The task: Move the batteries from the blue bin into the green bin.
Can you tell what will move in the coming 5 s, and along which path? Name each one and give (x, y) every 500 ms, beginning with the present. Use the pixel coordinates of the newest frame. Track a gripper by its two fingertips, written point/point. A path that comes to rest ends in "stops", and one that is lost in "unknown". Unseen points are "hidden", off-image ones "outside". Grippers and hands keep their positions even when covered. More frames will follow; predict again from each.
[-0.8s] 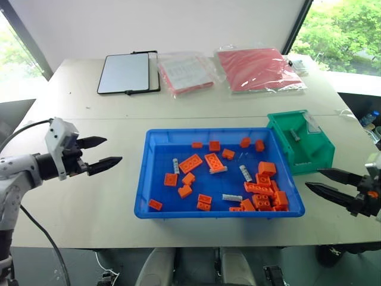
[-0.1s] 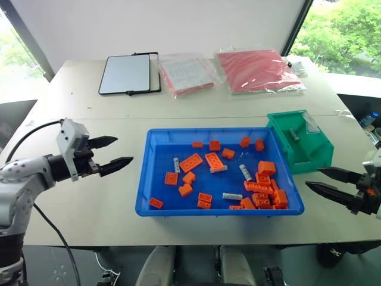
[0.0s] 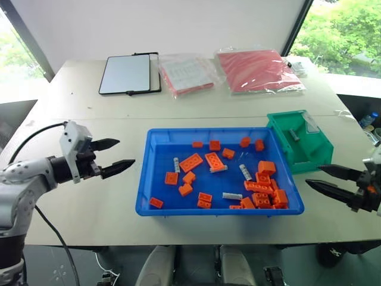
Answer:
grey cylindrical battery: (176, 165) (171, 165) (167, 165) (166, 162) (200, 150) (257, 132) (290, 122) hidden hidden (281, 146) (284, 147)
grey cylindrical battery: (232, 196) (228, 195) (224, 193) (223, 192) (223, 192) (222, 192) (221, 192) (224, 192) (225, 193) (223, 192) (244, 161)
grey cylindrical battery: (218, 169) (214, 167) hidden hidden hidden hidden (207, 166) (210, 166) stops
grey cylindrical battery: (245, 172) (240, 170) hidden hidden hidden hidden (233, 168) (236, 168) stops
long orange toy brick: (214, 161) (210, 160) (205, 160) hidden hidden hidden (202, 159) (205, 159) stops
square orange toy brick: (171, 179) (167, 179) (163, 179) (162, 178) (161, 179) (161, 180) (159, 181) (162, 180) stops
left gripper: (120, 141)/(136, 160) (130, 143)/(139, 169) (126, 145)/(136, 171) (124, 143)/(135, 169) (129, 145)/(138, 172) (138, 150)/(143, 178) (145, 154)/(149, 183) (147, 154)/(151, 183) (145, 155)/(150, 183) (145, 153)/(149, 181) (147, 150)/(152, 178)
right gripper: (317, 167)/(305, 180) (221, 127)/(210, 140) (175, 151)/(170, 160) (165, 157)/(160, 169) (199, 148)/(195, 159) (257, 132)/(254, 139) (284, 125)/(279, 131) (245, 136)/(230, 146) (240, 145)/(223, 161) (242, 163)/(232, 188) (256, 144)/(248, 160)

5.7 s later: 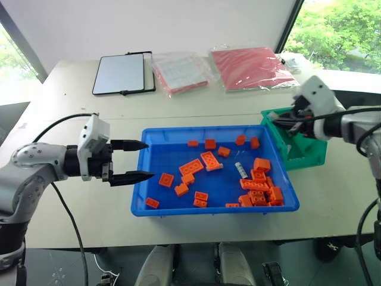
grey cylindrical battery: (288, 149) (285, 148) (283, 147) (282, 147) (282, 147) hidden hidden (280, 146) stops
grey cylindrical battery: (275, 117) (282, 133) (277, 136) (276, 136) (276, 136) hidden (276, 136) hidden hidden hidden hidden
grey cylindrical battery: (214, 167) (212, 167) (210, 166) (209, 166) hidden (205, 166) (208, 167) (256, 142) (274, 133) hidden hidden
grey cylindrical battery: (241, 170) hidden hidden hidden hidden (232, 168) (235, 168) (235, 168) (234, 168) (233, 169) (229, 169)
long orange toy brick: (210, 160) (207, 160) (205, 159) (204, 159) (170, 159) (158, 164) (162, 163) stops
square orange toy brick: (166, 180) (164, 180) (162, 181) (162, 181) (162, 181) (157, 182) (161, 181) stops
left gripper: (149, 146)/(155, 174) (150, 146)/(156, 174) (151, 146)/(156, 174) (150, 144)/(156, 172) (149, 142)/(156, 170) (152, 144)/(157, 172) (154, 141)/(159, 170) (153, 135)/(159, 163) (154, 131)/(159, 158) (155, 134)/(161, 160) (157, 135)/(162, 161)
right gripper: (275, 117)/(272, 122) (254, 133)/(245, 141) (203, 159)/(199, 162) (204, 160)/(200, 163) (169, 161)/(166, 164) (210, 155)/(206, 178) (210, 161)/(207, 173) (268, 127)/(256, 140) (278, 123)/(262, 136) (251, 146)/(241, 155) (229, 165)/(223, 169)

